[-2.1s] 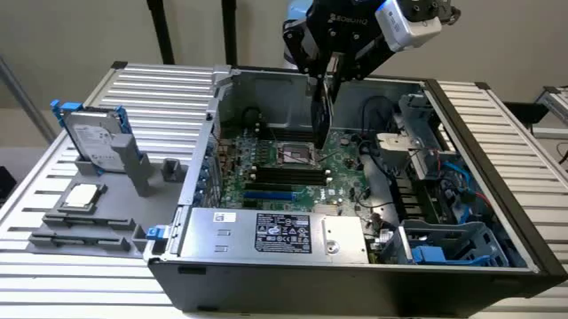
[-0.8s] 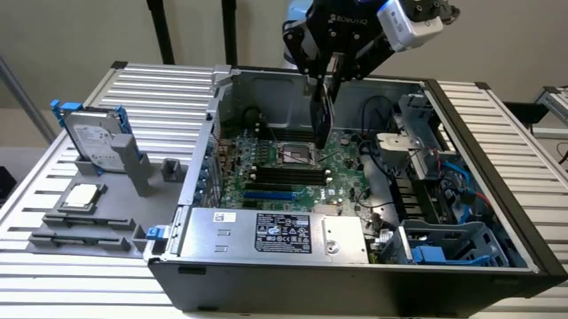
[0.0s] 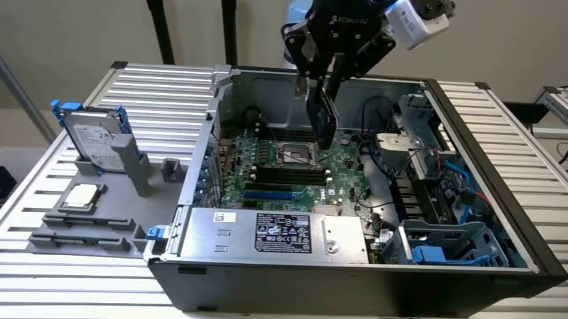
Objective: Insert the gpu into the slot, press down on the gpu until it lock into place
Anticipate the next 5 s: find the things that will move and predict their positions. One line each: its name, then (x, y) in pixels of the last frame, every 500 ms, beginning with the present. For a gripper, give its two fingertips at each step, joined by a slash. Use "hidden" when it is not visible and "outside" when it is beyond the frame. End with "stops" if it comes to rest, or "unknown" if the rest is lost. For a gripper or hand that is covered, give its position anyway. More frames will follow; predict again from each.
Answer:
gripper: (326, 98)/(315, 98) (325, 98)/(314, 98) (324, 98)/(314, 99) (323, 98)/(313, 100) (323, 98)/(314, 101) (324, 98)/(315, 101) (324, 98)/(316, 102) (325, 98)/(318, 103) (326, 99)/(319, 104) stops

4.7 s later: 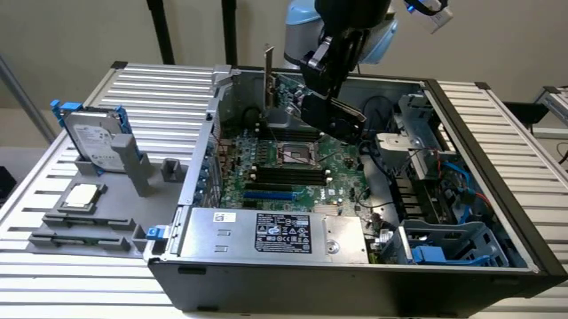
graphics card: (313, 109) (313, 112) (312, 115) (311, 118) (309, 122) (307, 126) (304, 131) (299, 139) (294, 147) (288, 153) (283, 159)
gripper: (326, 100)/(320, 106) (324, 103)/(320, 109) (323, 106)/(319, 113) (321, 110)/(318, 117) (319, 113)/(317, 120) (317, 117)/(317, 124) (315, 121)/(315, 128) (310, 128)/(310, 135) (305, 137)/(305, 145) (298, 143)/(298, 151) (291, 148)/(291, 156)

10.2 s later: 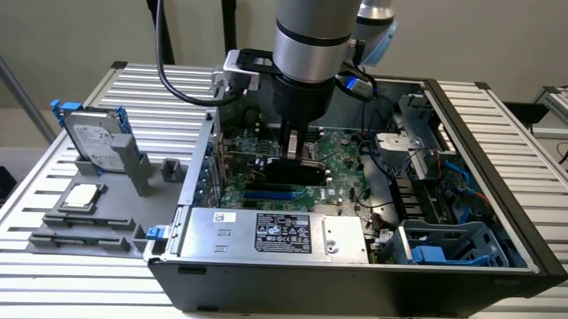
graphics card: (274, 169) (273, 171) (271, 174) (270, 175) (269, 176) (268, 177) (267, 177) stops
gripper: (285, 159)/(285, 167) (284, 161)/(284, 168) (283, 163)/(283, 171) (283, 166)/(282, 174) (282, 166)/(281, 174) (280, 167)/(280, 174) (279, 168)/(279, 176) stops

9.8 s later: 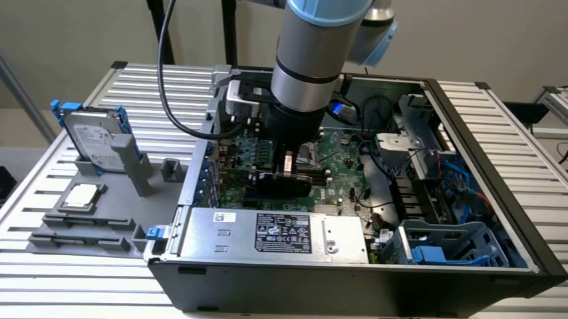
gripper: (276, 172)/(276, 180) (276, 173)/(276, 180) (276, 174)/(276, 181) (276, 174)/(276, 182) (275, 175)/(276, 182) (276, 173)/(276, 184) (276, 168)/(276, 180) (275, 162)/(275, 173) (272, 162)/(272, 167) (267, 164)/(267, 164) (264, 167)/(264, 167)

